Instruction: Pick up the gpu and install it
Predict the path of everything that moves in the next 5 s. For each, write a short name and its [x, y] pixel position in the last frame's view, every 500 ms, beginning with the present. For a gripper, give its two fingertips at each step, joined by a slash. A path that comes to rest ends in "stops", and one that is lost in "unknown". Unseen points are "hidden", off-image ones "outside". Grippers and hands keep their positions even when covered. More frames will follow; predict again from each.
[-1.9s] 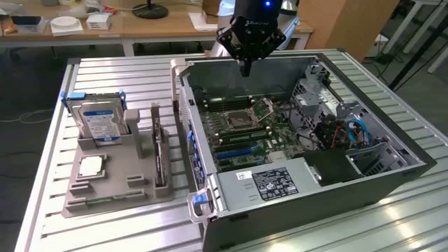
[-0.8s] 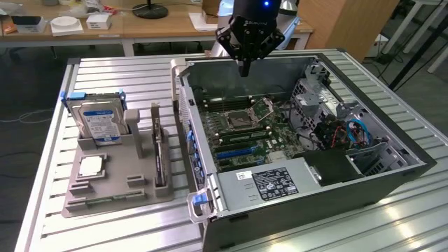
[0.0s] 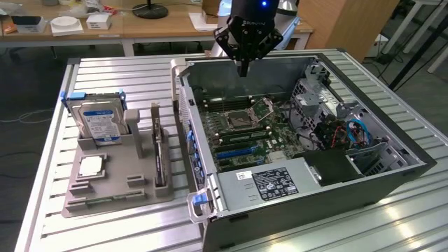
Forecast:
gripper: [241, 75]/[241, 75] [235, 75]/[235, 75] [225, 76]/[224, 76] [214, 78]/[214, 78] [203, 79]/[202, 79] [196, 80]/[186, 81] [186, 81]/[173, 82] [176, 83]/[162, 84] [166, 84]/[152, 85] stops

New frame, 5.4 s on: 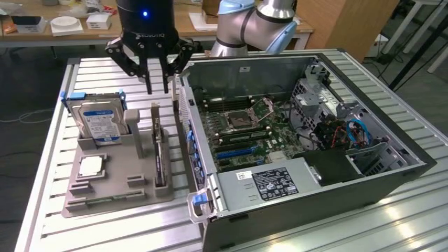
gripper: [166, 91]/[152, 92] [167, 97]/[152, 98] [167, 102]/[153, 103] [168, 107]/[154, 108] [168, 111]/[154, 112] [168, 116]/[154, 117] [167, 120]/[153, 121] [166, 125]/[152, 126] [165, 129]/[152, 131] [165, 134]/[152, 135] [166, 138]/[153, 139]

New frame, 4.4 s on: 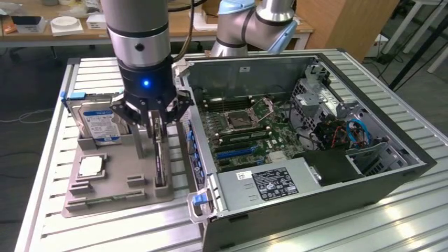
gripper: [165, 133]/[152, 134] [166, 137]/[152, 138] [166, 141]/[153, 143] [167, 145]/[154, 147] [167, 149]/[154, 150] [167, 151]/[154, 153] [166, 154]/[154, 156] [165, 157]/[153, 158] stops

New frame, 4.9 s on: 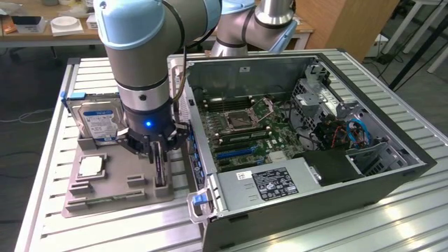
graphics card with metal bracket: [158, 149] [158, 149] [157, 148] [157, 144] [156, 141] [156, 137] [155, 131] [153, 123] [152, 113] [150, 103] [149, 93]
gripper: [165, 159]/[153, 160] [163, 159]/[155, 160] [163, 159]/[155, 160] [163, 159]/[155, 160] [163, 155]/[155, 156] [162, 148]/[154, 149] [161, 141]/[152, 142] [160, 134]/[151, 135] [159, 126]/[150, 127] [158, 118]/[148, 118] [157, 108]/[147, 109]

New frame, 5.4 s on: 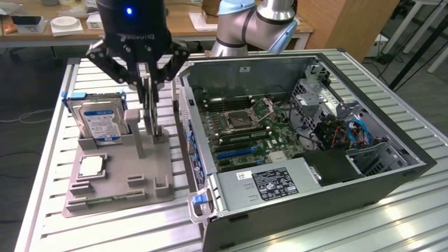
graphics card with metal bracket: [148, 85] [151, 82] [159, 80] [173, 80] [187, 80] [201, 80] [215, 80] [227, 79] [239, 79] [250, 78] [260, 77]
gripper: [156, 101]/[145, 101] [155, 95]/[144, 96] [166, 94]/[155, 95] [179, 93]/[169, 94] [193, 92]/[183, 93] [206, 91]/[196, 91] [218, 90]/[209, 91] [230, 89]/[221, 90] [242, 88]/[233, 89] [254, 87]/[245, 88] [265, 86]/[256, 87]

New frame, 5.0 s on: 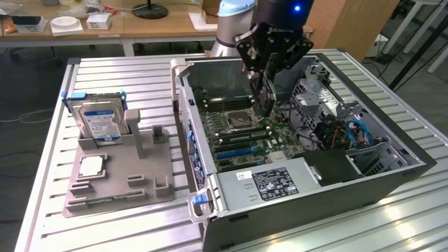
graphics card with metal bracket: [260, 77] [263, 77] [265, 76] [265, 76] [264, 77] [263, 79] [262, 80] [260, 82] [259, 84] [257, 86] [256, 87]
gripper: [265, 86]/[256, 87] [270, 86]/[262, 86] [270, 86]/[262, 86] [270, 86]/[262, 86] [270, 86]/[262, 87] [269, 88]/[262, 89] [268, 89]/[261, 91] [267, 91]/[260, 93] [266, 92]/[260, 94] stops

